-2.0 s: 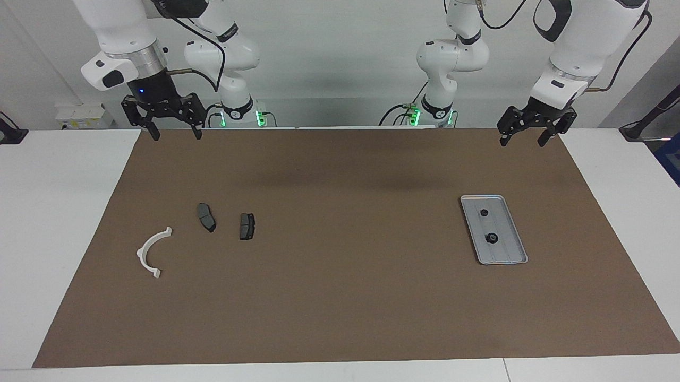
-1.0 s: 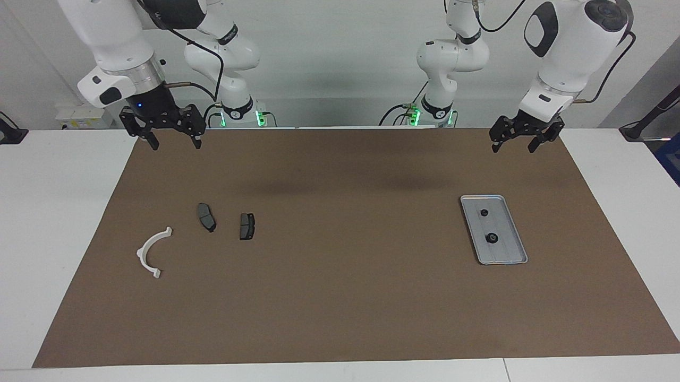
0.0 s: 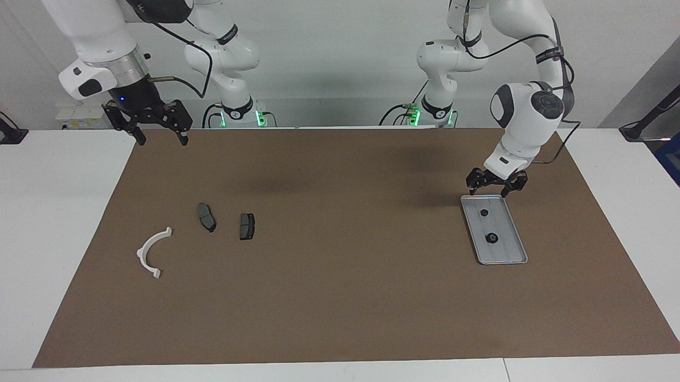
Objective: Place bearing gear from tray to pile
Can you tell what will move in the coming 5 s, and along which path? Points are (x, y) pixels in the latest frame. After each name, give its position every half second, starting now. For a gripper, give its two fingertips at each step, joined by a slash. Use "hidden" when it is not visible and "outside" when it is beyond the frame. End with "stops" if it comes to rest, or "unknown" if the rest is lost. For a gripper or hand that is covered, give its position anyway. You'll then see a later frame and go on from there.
small black bearing gear: (483, 212) (483, 212) (483, 212) (483, 212) (484, 213) (489, 215) (487, 215) (410, 210) (383, 225) stops
robot's left gripper: (473, 195)/(502, 197) (477, 204)/(505, 205) (477, 210)/(504, 212) (477, 212)/(502, 213) (485, 214)/(492, 214) (489, 217)/(496, 217) (475, 218)/(482, 216) (409, 213)/(415, 209) (381, 228)/(385, 223) (380, 233)/(384, 228) (379, 236)/(391, 226)
robot's right gripper: (143, 142)/(182, 143) (139, 142)/(177, 143) (142, 142)/(181, 143) (151, 145)/(191, 145) (154, 146)/(194, 145) (148, 147)/(188, 146) (149, 147)/(189, 146) (155, 146)/(194, 145) (155, 146)/(194, 145) (171, 151)/(208, 152) (197, 162)/(233, 163)

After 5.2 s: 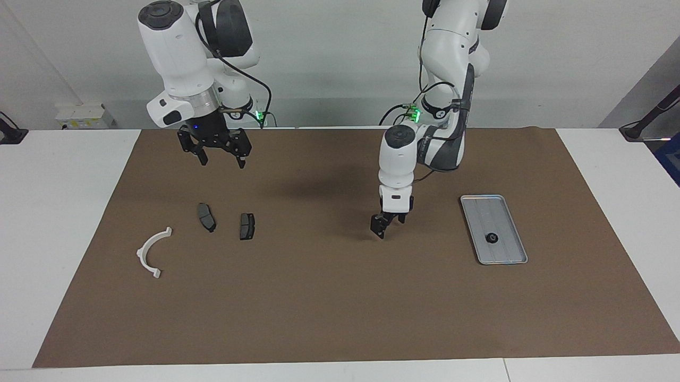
robot's left gripper: (384, 239)/(403, 224) (470, 219)/(498, 211) (493, 227)/(523, 226) (491, 239)/(520, 239) (487, 236)/(513, 236) (482, 236)/(508, 237) (485, 239)/(496, 240) (486, 240)/(497, 240) (497, 236)/(508, 236) (491, 238)/(501, 238) (488, 239)/(499, 238)
robot's right gripper: (207, 163)/(241, 166) (212, 169)/(244, 174) (215, 172)/(248, 176) (219, 168)/(252, 173) (232, 167)/(265, 172) (241, 163)/(272, 170) (276, 168)/(304, 178) (310, 184)/(336, 196) (340, 196)/(365, 208) (358, 211)/(383, 225) (364, 214)/(388, 228)

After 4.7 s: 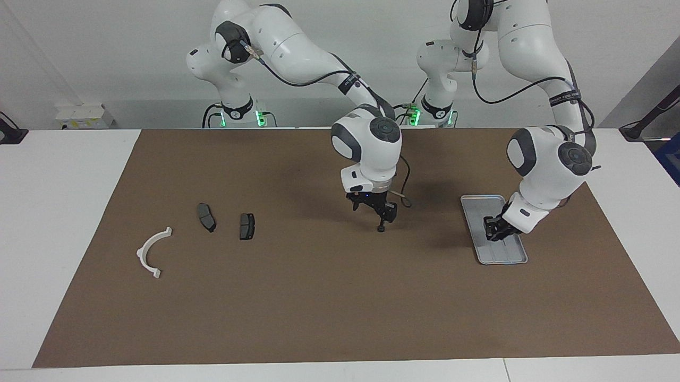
small black bearing gear: (380, 228) (380, 228) (380, 228) (380, 228) (379, 227) (369, 233) (321, 237) (262, 249) (230, 257) (211, 261) (206, 262)
larger black bearing gear: (492, 237) (488, 238) (485, 239) (479, 240) (465, 247) (459, 249) (438, 246) (390, 231) (374, 223) stops
robot's left gripper: (488, 239)/(499, 238) (488, 240)/(498, 239) (487, 241)/(498, 240) (474, 245)/(485, 243) (464, 250)/(473, 247) (457, 253)/(466, 250) (449, 252)/(458, 249) (389, 237)/(398, 232) (369, 224)/(378, 220) (371, 226)/(385, 219) (392, 235)/(416, 222)
robot's right gripper: (363, 212)/(388, 225) (365, 214)/(389, 227) (368, 216)/(389, 228) (368, 220)/(387, 230) (375, 225)/(381, 228) (369, 229)/(375, 232) (321, 232)/(328, 235) (256, 245)/(265, 246) (214, 261)/(223, 261) (208, 257)/(216, 257) (200, 260)/(208, 260)

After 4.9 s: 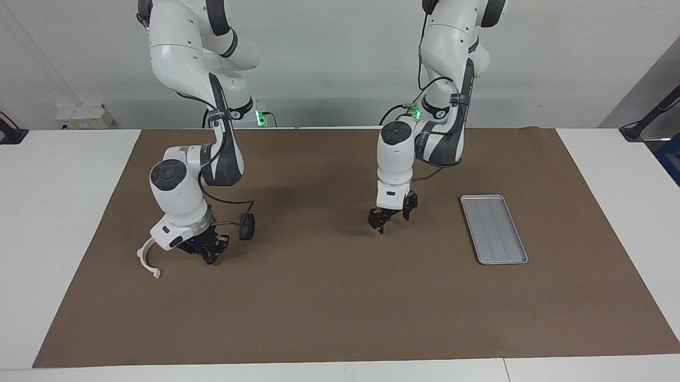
small black bearing gear: (209, 261) (194, 264) stops
robot's left gripper: (385, 234)/(408, 221) (412, 237)/(438, 224) (441, 233)/(471, 228) (471, 216)/(502, 215) (490, 190)/(523, 189) (487, 169)/(519, 168) (499, 144)/(532, 143) (497, 138)/(531, 138) stops
robot's right gripper: (205, 259)/(212, 258) (190, 262)/(197, 261) (187, 263)/(201, 262) (206, 250)/(238, 250) (277, 214)/(307, 221) (325, 190)/(354, 199) (348, 193)/(375, 204) (357, 205)/(382, 216) (358, 211)/(383, 222) stops

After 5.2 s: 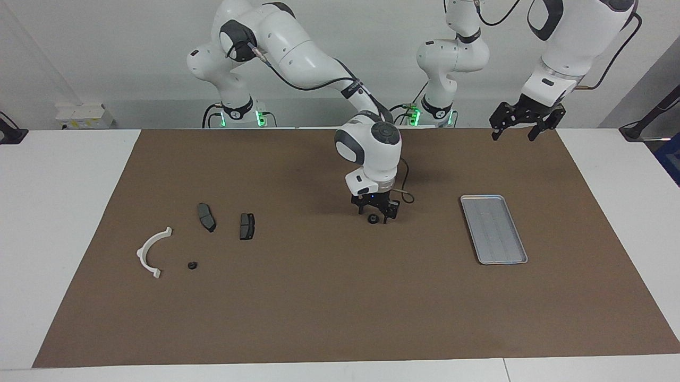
larger black bearing gear: (373, 219) (373, 219) (370, 219) (332, 233) (266, 248) (235, 259) (226, 264) stops
robot's right gripper: (362, 213)/(384, 222) (369, 217)/(379, 221) (366, 217)/(376, 221) (327, 231)/(338, 235) (257, 245)/(270, 246) (225, 261)/(238, 261) (219, 264)/(231, 264) (219, 264)/(233, 264) (212, 262)/(243, 262) stops

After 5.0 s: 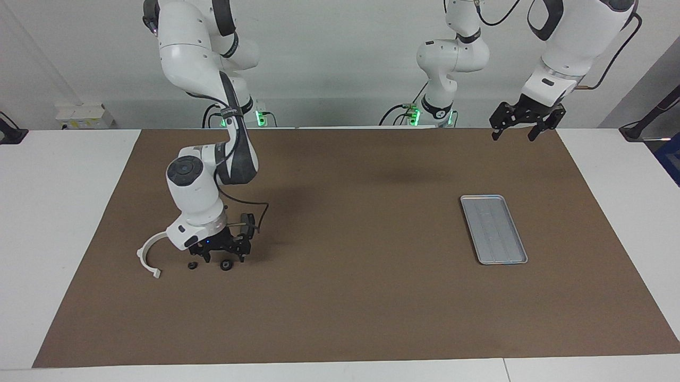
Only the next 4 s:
robot's right gripper: (209, 260)/(241, 260) (196, 241)/(229, 242) (175, 197)/(212, 198) (166, 144)/(205, 143) (165, 143)/(203, 142) (165, 148)/(203, 147) stops

